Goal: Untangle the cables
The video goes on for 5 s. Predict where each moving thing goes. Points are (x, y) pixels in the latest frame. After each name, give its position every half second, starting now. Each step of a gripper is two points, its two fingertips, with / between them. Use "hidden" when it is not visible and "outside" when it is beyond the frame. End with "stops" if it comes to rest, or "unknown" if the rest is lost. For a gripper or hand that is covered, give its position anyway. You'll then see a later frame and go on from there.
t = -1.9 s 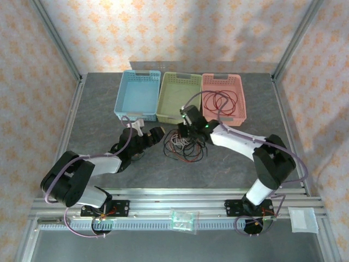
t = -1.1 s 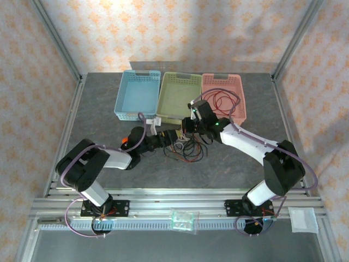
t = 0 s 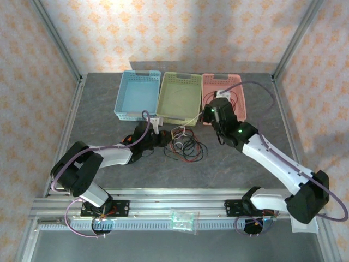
white cable: (181, 133) (182, 124) (183, 115) (184, 104) (184, 90) (187, 85) (187, 84) (179, 68) (156, 46) (173, 63) (175, 73)
robot's left gripper: (172, 135)/(173, 135) (171, 132)/(171, 132) (172, 105)/(172, 105) (172, 78)/(172, 78) (177, 62)/(177, 62) (178, 56)/(178, 56) (178, 55)/(178, 55) (167, 49)/(167, 49) (151, 33)/(151, 33) (173, 41)/(173, 41) (179, 50)/(179, 50)
robot's right gripper: (208, 106)/(208, 106) (222, 105)/(222, 105) (233, 100)/(233, 100) (218, 106)/(218, 106) (204, 116)/(214, 117) (189, 134)/(201, 133) (187, 135)/(193, 135) (195, 135)/(196, 135) (193, 138)/(200, 139) (199, 126)/(214, 128) (209, 110)/(225, 113)

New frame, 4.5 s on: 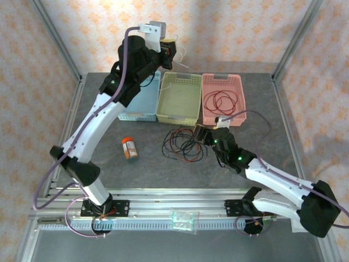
white cable: (173, 63) (175, 74) (176, 84) (177, 94) (180, 99) stops
robot's left gripper: (173, 41)/(173, 41) (179, 49)/(179, 49) (182, 66)/(183, 66) (175, 77)/(181, 77) (169, 94)/(179, 94) (159, 122)/(167, 122) (160, 139)/(166, 139) (162, 135)/(168, 136) (162, 139)/(166, 139) (163, 141)/(165, 141) (163, 137)/(163, 137)
robot's right gripper: (199, 126)/(213, 128) (209, 110)/(224, 114) (212, 105)/(229, 109) (208, 106)/(226, 109) (206, 112)/(221, 114) (193, 133)/(201, 133) (186, 130)/(194, 131) (191, 126)/(198, 127) (185, 128)/(193, 129) stops

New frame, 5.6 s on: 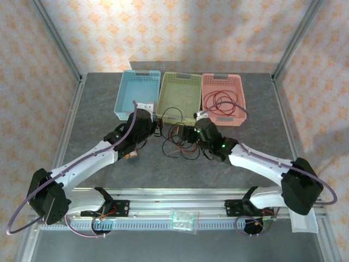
black cable: (175, 130) (173, 127) (170, 117) (165, 104) (155, 86) (149, 75) (147, 78) (143, 81) (140, 65) (141, 37) (145, 63)
robot's left gripper: (161, 120)/(161, 120) (161, 115)/(161, 115) (158, 101)/(158, 101) (153, 80)/(153, 80) (144, 61)/(144, 61) (127, 48)/(127, 48) (136, 55)/(136, 55) (135, 50)/(135, 50) (131, 26)/(131, 26) (130, 16)/(130, 16) (135, 33)/(135, 33)
robot's right gripper: (181, 128)/(192, 128) (171, 136)/(181, 137) (167, 139)/(176, 140) (169, 141)/(179, 142) (174, 140)/(183, 142) (175, 140)/(185, 141) (175, 129)/(189, 128) (173, 115)/(189, 113) (172, 111)/(187, 109) (171, 109)/(187, 107) (170, 101)/(185, 99)

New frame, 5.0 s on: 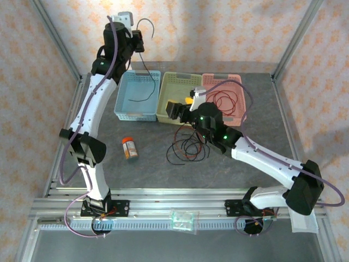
black cable: (145, 63) (141, 77) (142, 90) (142, 96) stops
black cable: (194, 147) (194, 147) (194, 147) (194, 147) (194, 147) (194, 147) (194, 147) (194, 145) (192, 140) (191, 134) (189, 129)
robot's left gripper: (135, 32)/(135, 32) (133, 59)/(133, 59) (130, 83)/(131, 83) (123, 90)/(135, 86) (149, 117)/(161, 117) (165, 132)/(175, 134) (171, 132)/(180, 134) (176, 129)/(181, 130) (180, 131)/(181, 131) (184, 115)/(184, 115) (183, 108)/(183, 108)
robot's right gripper: (170, 101)/(185, 99) (171, 105)/(186, 103) (174, 110)/(189, 109) (184, 119)/(198, 119) (187, 129)/(197, 131) (193, 125)/(200, 130) (192, 122)/(199, 126) (193, 123)/(200, 127) (194, 122)/(201, 126) (197, 120)/(205, 122) (189, 115)/(197, 116)

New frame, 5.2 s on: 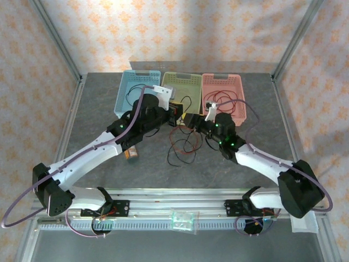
black cable: (188, 126) (188, 114) (185, 109) (182, 104) (174, 92) (171, 86) (167, 91) (157, 92) (145, 86) (140, 88) (140, 91)
black cable: (182, 153) (182, 161) stops
robot's left gripper: (183, 105)/(183, 105) (185, 100)/(185, 100) (183, 87)/(183, 87) (181, 78)/(181, 79) (176, 64)/(176, 64) (162, 53)/(163, 53) (158, 66)/(158, 66) (144, 64)/(144, 64) (133, 60)/(134, 60) (132, 61)/(132, 61) (134, 71)/(134, 71)
robot's right gripper: (184, 114)/(191, 115) (177, 111)/(183, 111) (178, 120)/(185, 120) (178, 124)/(185, 125) (178, 130)/(185, 131) (182, 136)/(189, 138) (186, 130)/(196, 130) (186, 125)/(198, 125) (163, 117)/(181, 114) (155, 113)/(174, 110) (159, 115)/(178, 112)

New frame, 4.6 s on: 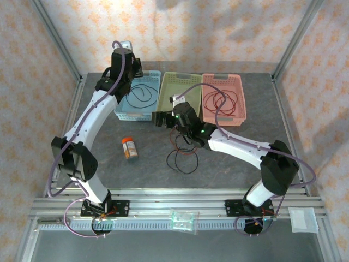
black cable: (182, 161) (182, 161) (182, 161) (182, 161) (182, 161) (182, 161) (182, 161) (182, 161) (181, 158) (182, 150) (188, 143)
robot's left gripper: (132, 62)/(132, 62) (135, 74)/(135, 74) (134, 82)/(143, 80) (144, 88)/(156, 87) (159, 121)/(171, 122) (151, 136)/(159, 134) (143, 139)/(149, 135) (143, 139)/(150, 136) (145, 137)/(152, 134) (163, 135)/(171, 134) (164, 130)/(173, 130)
robot's right gripper: (155, 113)/(174, 110) (160, 115)/(179, 112) (166, 118)/(185, 116) (179, 127)/(194, 127) (183, 140)/(194, 140) (178, 153)/(185, 153) (175, 152)/(180, 153) (175, 153)/(179, 153) (178, 151)/(178, 151) (183, 135)/(183, 135) (195, 123)/(195, 123)

